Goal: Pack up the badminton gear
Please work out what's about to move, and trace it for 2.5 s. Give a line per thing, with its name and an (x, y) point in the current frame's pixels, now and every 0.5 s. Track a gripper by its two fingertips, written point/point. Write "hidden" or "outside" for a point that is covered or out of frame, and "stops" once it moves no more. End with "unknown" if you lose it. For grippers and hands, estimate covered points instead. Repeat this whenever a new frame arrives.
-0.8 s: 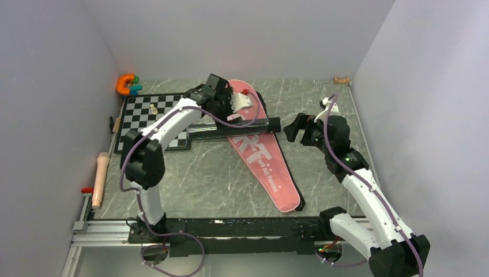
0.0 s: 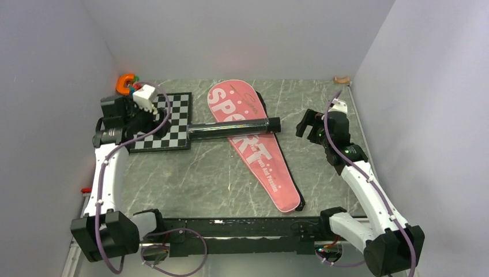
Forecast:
robot's left gripper: (152, 117)/(172, 124) (154, 142)/(173, 147) (155, 136)/(174, 141) (157, 137)/(176, 139) (150, 137)/(171, 138) (153, 133)/(174, 135)
robot's right gripper: (298, 126)/(320, 132) (317, 144)/(338, 154) (331, 141)/(350, 153) (337, 136)/(355, 150) (322, 134)/(342, 143) (320, 131)/(340, 137)

